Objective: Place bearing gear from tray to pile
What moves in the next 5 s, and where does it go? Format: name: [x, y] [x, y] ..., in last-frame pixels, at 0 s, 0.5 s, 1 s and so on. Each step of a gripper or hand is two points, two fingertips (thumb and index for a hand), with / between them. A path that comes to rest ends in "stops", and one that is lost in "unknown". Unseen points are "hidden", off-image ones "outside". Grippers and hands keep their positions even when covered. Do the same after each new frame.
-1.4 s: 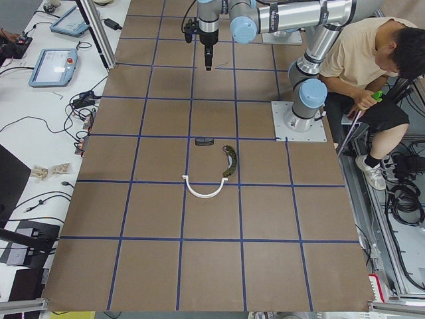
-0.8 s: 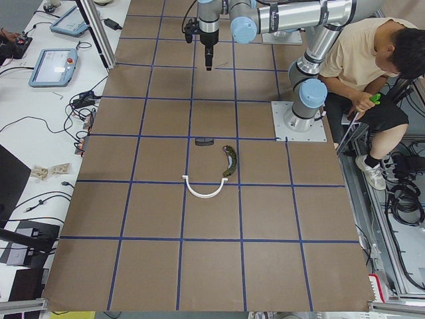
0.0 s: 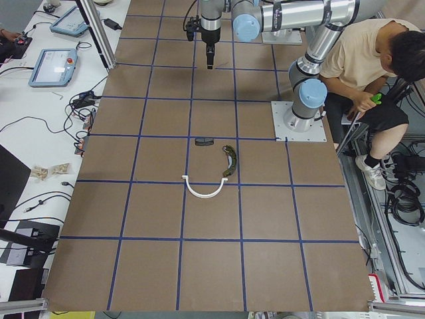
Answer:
hand on the left: [373, 96]/[375, 104] [373, 96]/[375, 105] [373, 96]/[375, 105] [372, 97]/[374, 107] [369, 100]/[369, 112] [371, 99]/[372, 111] [373, 98]/[375, 108] [375, 97]/[377, 106] [372, 97]/[375, 105] [370, 96]/[373, 105] [368, 96]/[372, 105]

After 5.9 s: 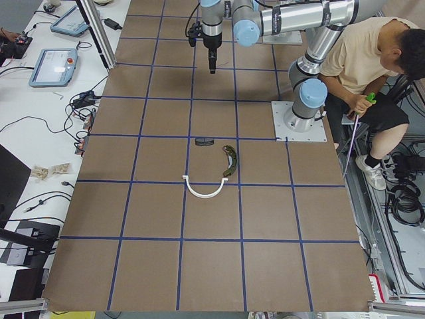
small black bearing gear: hidden hidden [203, 61] [204, 66] [206, 71] [207, 73] [207, 73] [207, 74] [207, 75] [204, 74] [200, 72]
green-handled reacher tool: [355, 130] [355, 128] [354, 126] [354, 126] [353, 126] [353, 125] [352, 125] [350, 125] stops
hand on the left: [367, 96]/[371, 104] [368, 97]/[373, 104] [369, 98]/[374, 104] [368, 99]/[374, 106] [368, 100]/[373, 107] [367, 101]/[373, 108] [366, 101]/[372, 109] [363, 102]/[368, 110] [359, 102]/[364, 111] stops
hand on the right: [358, 114]/[351, 119] [357, 114]/[351, 119] [357, 114]/[351, 119] outside outside outside outside outside [376, 114]/[377, 120] outside outside
robot's left gripper: [213, 74]/[213, 60] [213, 74]/[213, 61] [213, 75]/[213, 61] [213, 75]/[213, 62] [214, 77]/[213, 64] [212, 78]/[212, 64] [208, 73]/[210, 61] [206, 74]/[209, 63] [207, 77]/[210, 68] [208, 76]/[209, 72] [204, 74]/[205, 71]
robot's right gripper: outside [198, 36]/[197, 34] [203, 63]/[202, 62] [207, 71]/[202, 66] [199, 54]/[191, 46] [191, 21]/[188, 12] outside outside outside outside outside

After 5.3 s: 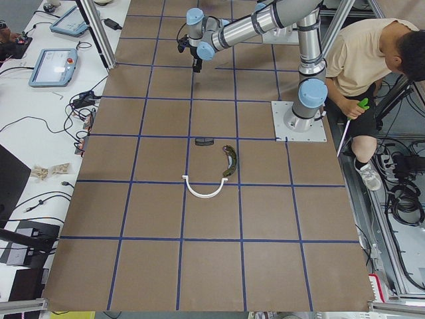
small black bearing gear: [197, 71] [191, 87] [189, 105] [196, 129] [200, 141] [205, 154] stops
robot's left gripper: [198, 74]/[199, 71] [189, 85]/[190, 81] [192, 107]/[192, 103] [199, 130]/[200, 125] [207, 150]/[208, 145] [209, 156]/[210, 151] [209, 158]/[210, 152] [208, 159]/[210, 151] [203, 155]/[206, 139] [196, 134]/[202, 118] [193, 115]/[200, 101]
robot's right gripper: outside outside outside outside outside outside [186, 12]/[183, 10] [187, 37]/[185, 35] [201, 63]/[201, 60] [206, 71]/[206, 68] [194, 50]/[194, 41]

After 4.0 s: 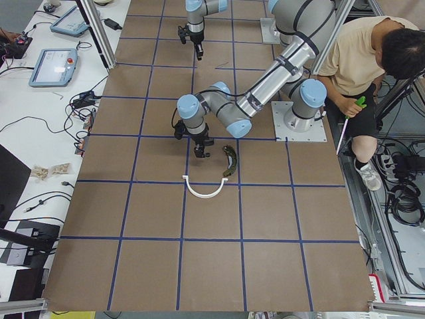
small black bearing gear: [200, 58] hidden hidden hidden [207, 74] [207, 74] [207, 74] [206, 74] [205, 75] [203, 93] [200, 115]
hand on the left: [357, 100]/[361, 109] [357, 100]/[361, 109] [357, 100]/[361, 109] [355, 100]/[360, 109] [355, 100]/[359, 109] [355, 100]/[359, 109] [355, 100]/[359, 109] [354, 100]/[359, 109] [353, 100]/[357, 108] [358, 98]/[361, 108] [364, 95]/[368, 108]
hand on the right: outside outside [375, 115]/[375, 121] outside outside outside outside outside [376, 117]/[377, 123] [371, 115]/[371, 121] [366, 112]/[363, 118]
robot's left gripper: [203, 156]/[207, 140] [197, 135]/[202, 119] [193, 116]/[200, 102] [192, 95]/[200, 83] [198, 83]/[203, 72] [200, 79]/[204, 69] [201, 80]/[205, 69] [204, 81]/[208, 73] [207, 79]/[208, 76] [198, 85]/[199, 81] [194, 110]/[195, 106]
robot's right gripper: [201, 62]/[200, 59] [207, 71]/[206, 68] [195, 52]/[195, 43] [193, 17]/[194, 8] outside outside outside stops

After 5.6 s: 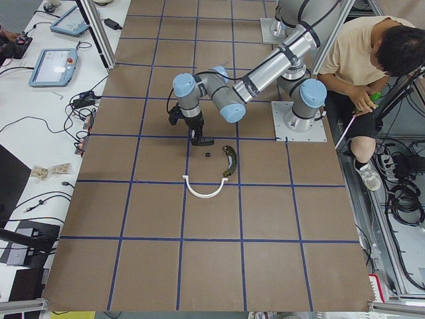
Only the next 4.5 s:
small black bearing gear: [196, 143] [198, 150] [199, 158] [201, 164] [203, 164] [207, 163] stops
green-handled reacher tool: [353, 120] [353, 120] [353, 120] [353, 120] [353, 120] [350, 118] [355, 125] [366, 138] [377, 150] [386, 156]
hand on the left: [372, 92]/[375, 107] [374, 85]/[377, 96] [377, 77]/[380, 85] [378, 74]/[380, 79] [375, 83]/[377, 87] [369, 90]/[372, 100] [369, 90]/[371, 101] [373, 84]/[375, 91] [367, 86]/[367, 93] [351, 94]/[350, 103]
hand on the right: [359, 109]/[353, 114] [359, 109]/[353, 115] [359, 109]/[353, 115] [359, 110]/[353, 115] [359, 110]/[353, 115] [357, 111]/[352, 116] [359, 112]/[355, 118] [364, 112]/[362, 120] [365, 113]/[365, 122] [361, 115]/[364, 123]
robot's left gripper: [200, 144]/[201, 139] [204, 158]/[205, 152] [204, 158]/[206, 153] [205, 161]/[207, 155] [207, 161]/[209, 155] [207, 163]/[210, 153] [203, 162]/[207, 146] [196, 143]/[198, 126] [192, 110]/[196, 95] [200, 74]/[203, 60]

